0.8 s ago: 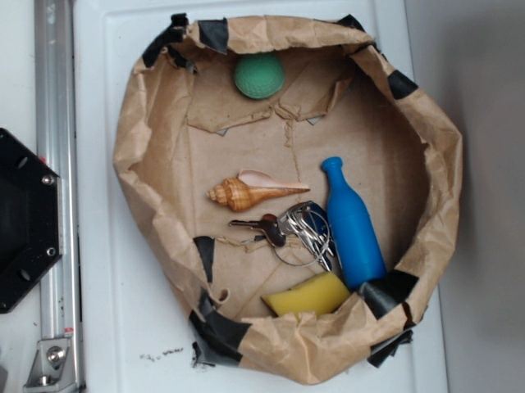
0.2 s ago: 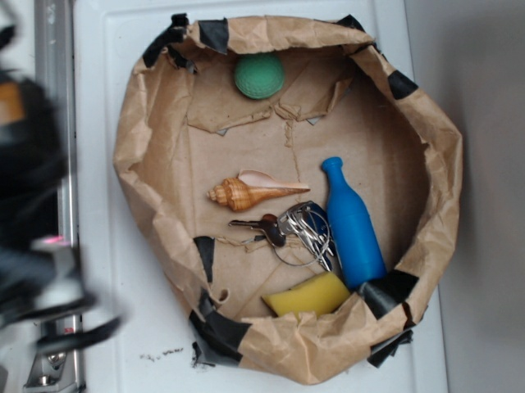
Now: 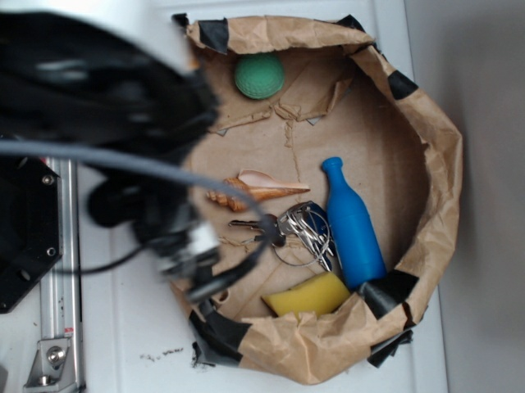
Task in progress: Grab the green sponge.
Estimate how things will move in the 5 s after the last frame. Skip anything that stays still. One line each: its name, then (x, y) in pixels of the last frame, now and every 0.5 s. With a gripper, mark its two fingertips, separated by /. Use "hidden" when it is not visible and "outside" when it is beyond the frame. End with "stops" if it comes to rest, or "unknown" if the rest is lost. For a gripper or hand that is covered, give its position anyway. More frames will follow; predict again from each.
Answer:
yellow and green sponge: (308, 298) (308, 298) (308, 303) (302, 321) (285, 330) (270, 289) (263, 279) (260, 281) (260, 281) (260, 282) (258, 291)
blue plastic bottle: (354, 228) (354, 228) (354, 228) (354, 228) (354, 228) (354, 226) (354, 225) (354, 225) (354, 225) (353, 224) (348, 219)
robot's right gripper: (137, 140)/(177, 248) (270, 175)/(332, 240) (272, 242)/(333, 292) (281, 286)/(341, 338) (272, 312)/(314, 364) (273, 276)/(282, 311) (287, 172)/(289, 198) (292, 167)/(305, 225) (276, 226)/(299, 302) (276, 267)/(300, 341) (273, 285)/(287, 336)

